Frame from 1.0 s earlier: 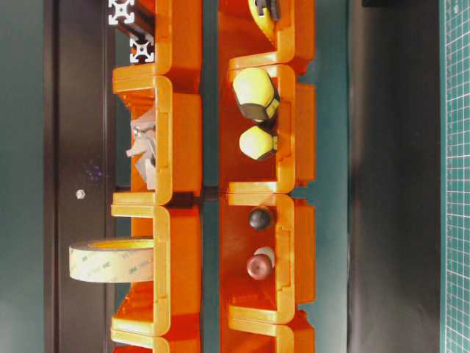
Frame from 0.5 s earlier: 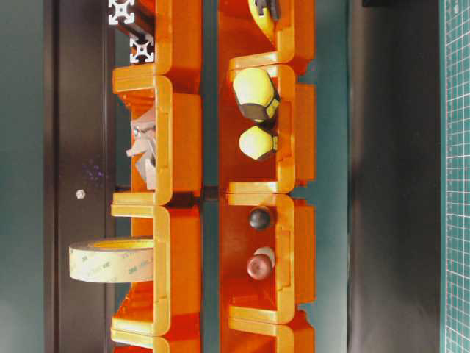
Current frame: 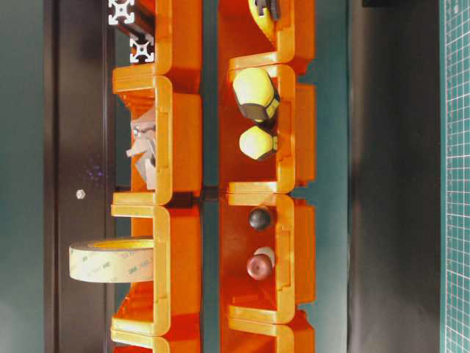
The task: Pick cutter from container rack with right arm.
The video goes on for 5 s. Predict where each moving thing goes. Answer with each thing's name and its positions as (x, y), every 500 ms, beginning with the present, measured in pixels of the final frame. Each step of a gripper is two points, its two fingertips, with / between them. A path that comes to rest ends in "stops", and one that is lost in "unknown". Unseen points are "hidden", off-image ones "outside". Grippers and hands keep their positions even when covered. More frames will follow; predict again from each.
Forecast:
yellow utility cutter: (265, 13) (265, 13) (265, 13) (265, 13) (265, 13) (265, 14) (257, 15) (221, 11) (173, 18) (220, 96) (399, 258)
black robot gripper: outside outside outside (232, 7)/(257, 0) (241, 3)/(275, 0) (243, 8)/(278, 2) (238, 10)/(260, 5) (187, 6)/(204, 5) outside outside (343, 264)/(381, 263)

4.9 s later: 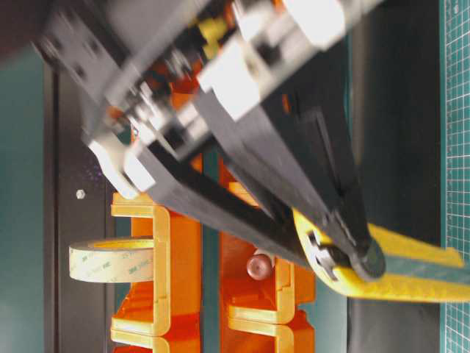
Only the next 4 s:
yellow utility cutter: (393, 263) (442, 221) (469, 193) hidden hidden hidden hidden hidden hidden
black robot gripper: (334, 269)/(373, 269) (407, 228)/(436, 222) (459, 183)/(469, 170) (469, 134)/(469, 118) outside outside outside outside outside

